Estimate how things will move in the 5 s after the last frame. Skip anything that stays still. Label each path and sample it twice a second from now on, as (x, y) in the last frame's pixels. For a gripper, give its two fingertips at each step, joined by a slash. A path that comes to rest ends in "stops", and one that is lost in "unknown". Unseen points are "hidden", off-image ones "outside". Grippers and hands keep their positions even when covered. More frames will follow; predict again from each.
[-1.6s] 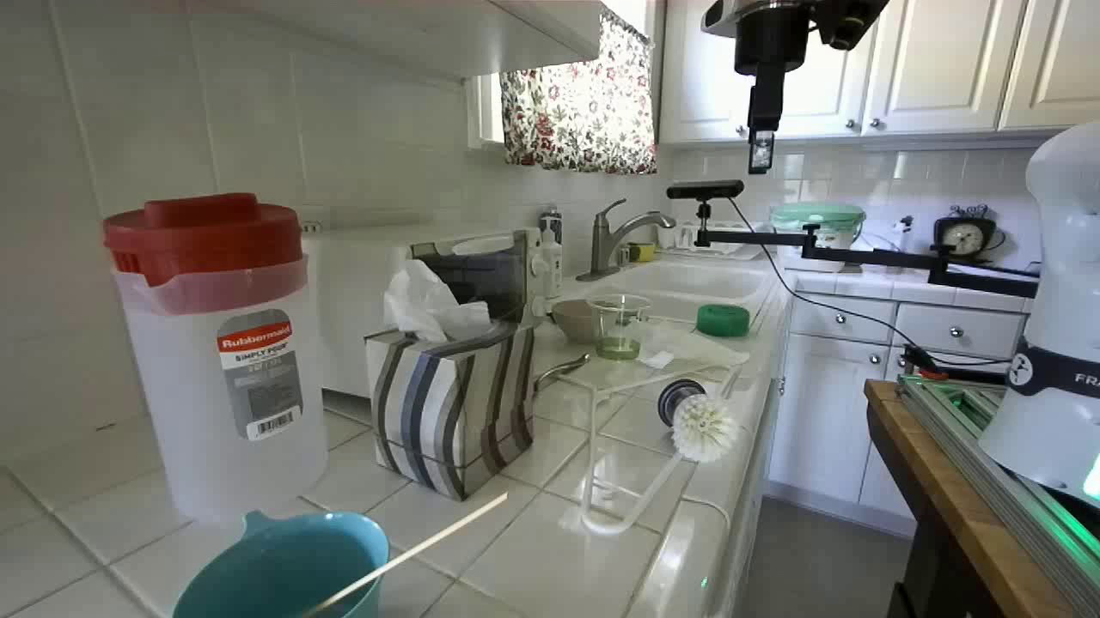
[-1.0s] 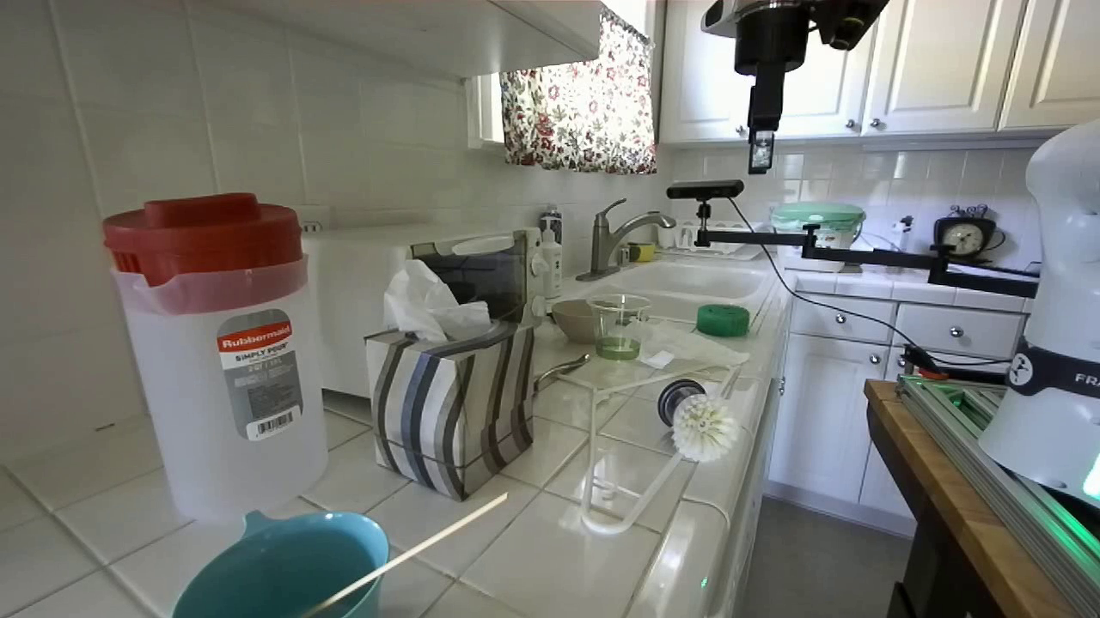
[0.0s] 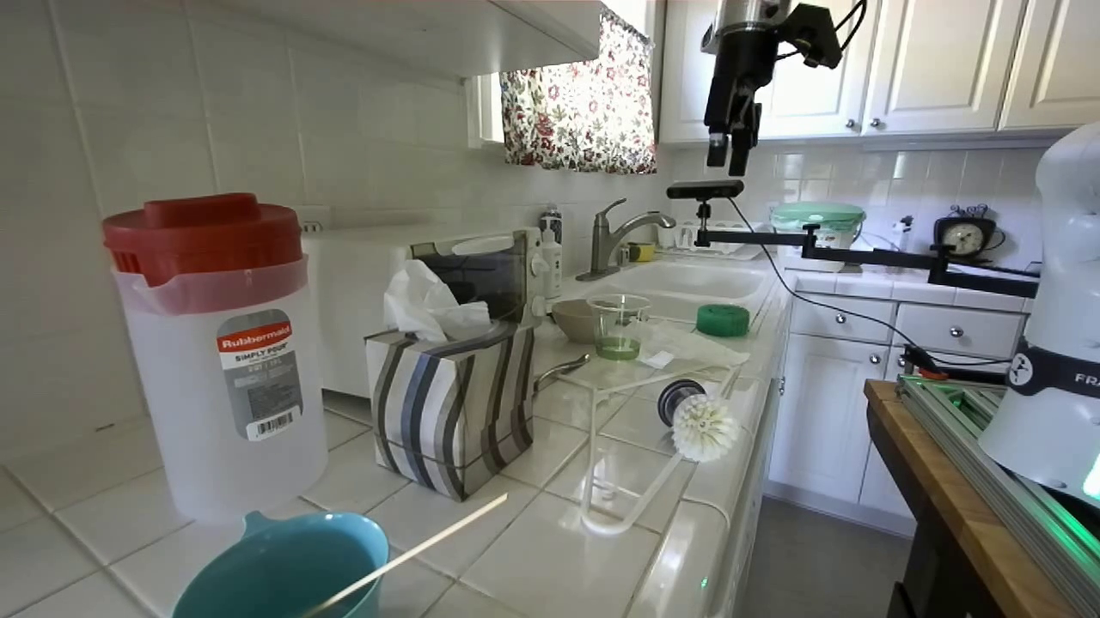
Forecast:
gripper: (735, 176)/(716, 168) (706, 184)/(685, 178) (651, 211)/(627, 206) (642, 243)/(617, 242) (642, 252)/(617, 252) (652, 271)/(631, 274) (653, 285)/(634, 292) (638, 288)/(619, 297) (635, 296)/(619, 305) (630, 306)/(624, 310) (626, 304)/(625, 305)

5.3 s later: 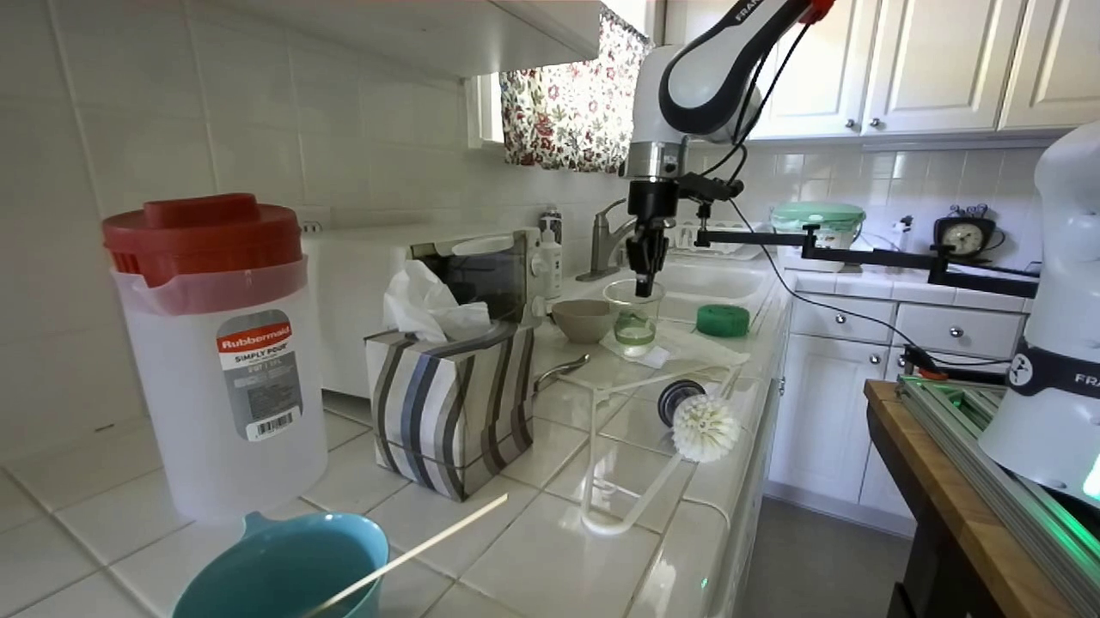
clear plastic cup with green liquid: (634, 314) (666, 313) (687, 302) (700, 299) (710, 302) (718, 308) stops
gripper: (644, 296)/(643, 296) (682, 299)/(680, 299) (704, 293)/(702, 293) (719, 287)/(717, 287) (731, 290)/(728, 290) (734, 292)/(725, 290) (745, 288)/(716, 285) (781, 267)/(748, 266) (758, 190)/(727, 184) (643, 170)/(616, 160) (595, 191)/(569, 177)

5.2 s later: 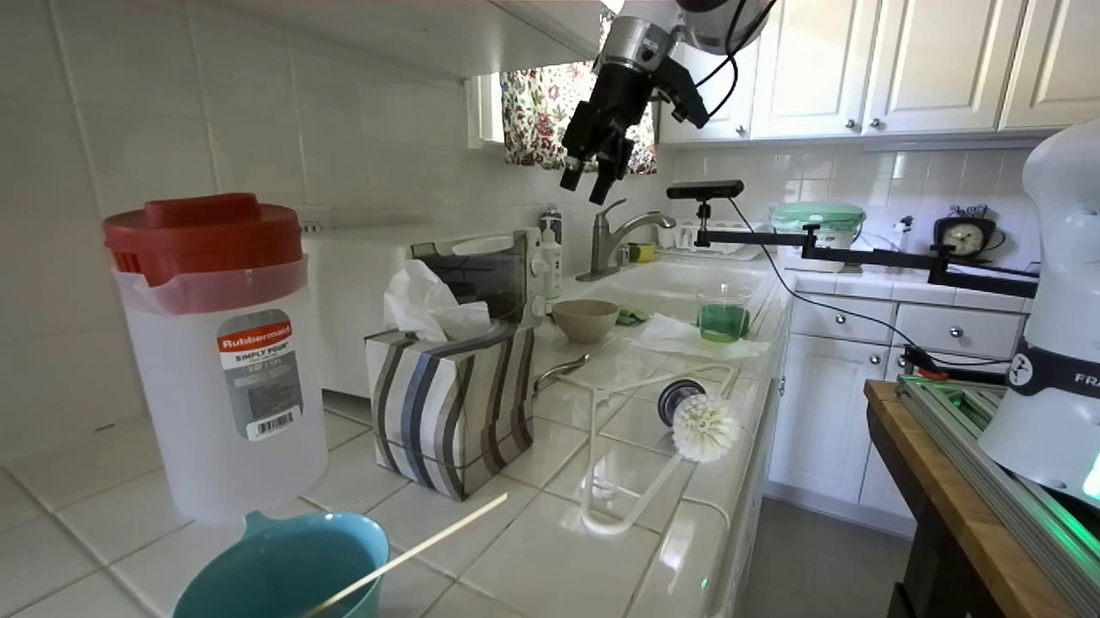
striped tissue box: (450, 398) (450, 398) (450, 398) (450, 398) (450, 398) (450, 398) (450, 398) (450, 398) (445, 401) (436, 408) (427, 416)
gripper: (594, 203)/(568, 190) (591, 208)/(565, 197) (553, 214)/(529, 205) (518, 236)/(496, 228) (513, 261)/(501, 258) (499, 291)/(499, 291) (494, 305)/(494, 305) (486, 324)/(486, 324) (466, 336)/(466, 336) (450, 336)/(450, 336) (440, 344)/(440, 345)

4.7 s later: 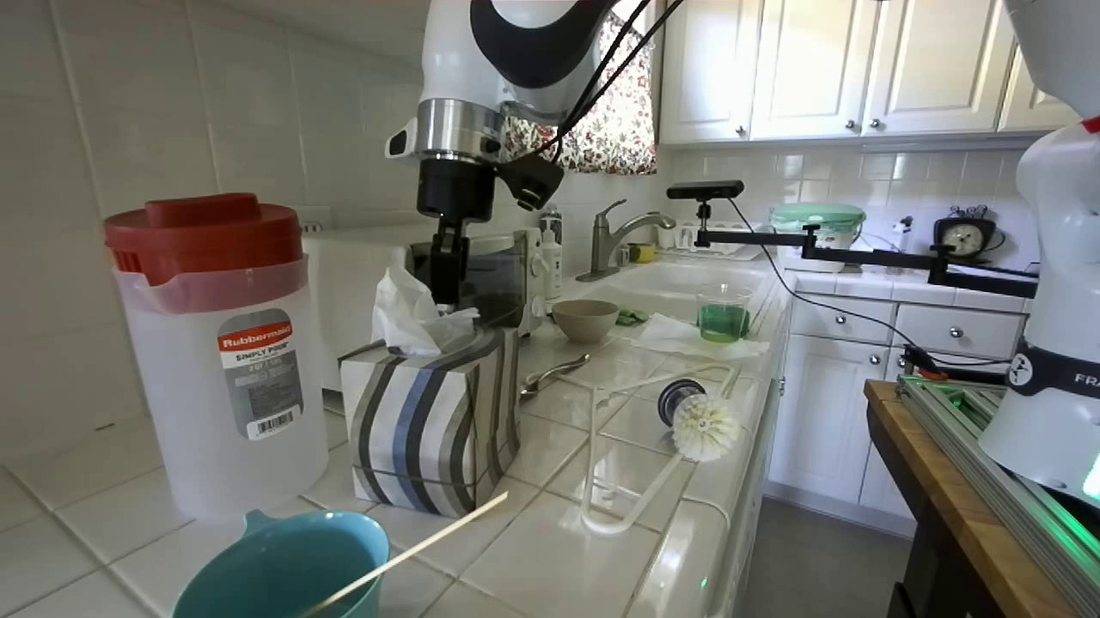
striped tissue box: (431, 412) (424, 420) (423, 428) stops
gripper: (445, 339)/(445, 339) (435, 348)/(435, 348) (430, 356)/(430, 356) (427, 360)/(427, 360) (430, 360)/(430, 361) (475, 328)/(475, 328) (536, 291)/(536, 291) (545, 288)/(545, 290) (546, 289)/(547, 292) (558, 306)/(548, 321) (583, 295)/(544, 308)

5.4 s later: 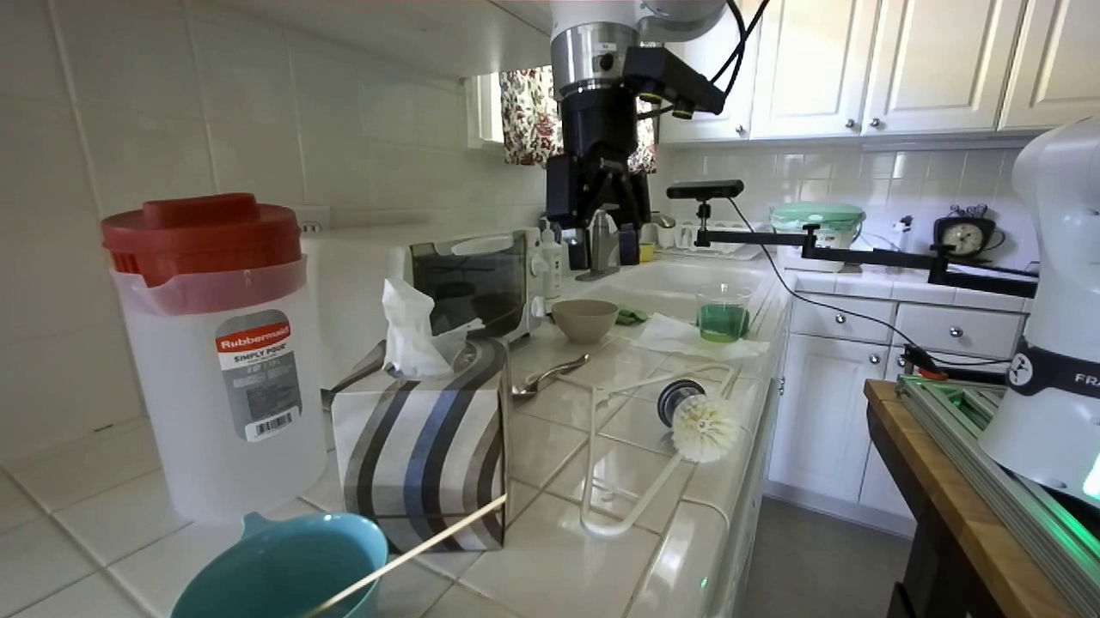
gripper: (626, 266)/(582, 271) (624, 268)/(578, 274) (611, 250)/(552, 248) (587, 247)/(524, 236) (573, 249)/(511, 233) (568, 248)/(508, 231) (570, 253)/(511, 234) (574, 259)/(518, 240) (569, 254)/(514, 232) stops

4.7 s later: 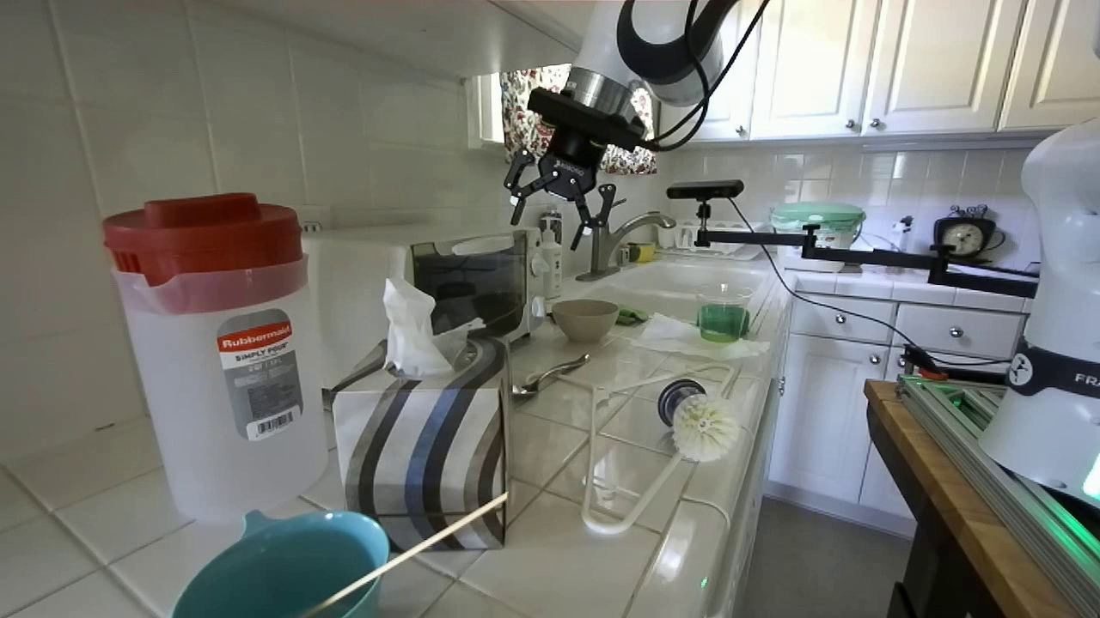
gripper: (571, 248)/(516, 226) (571, 250)/(517, 227) (569, 257)/(516, 234) (566, 256)/(514, 233) (554, 257)/(503, 233) (541, 259)/(489, 233) (539, 259)/(486, 232) (544, 257)/(488, 232) (555, 260)/(499, 237) stops

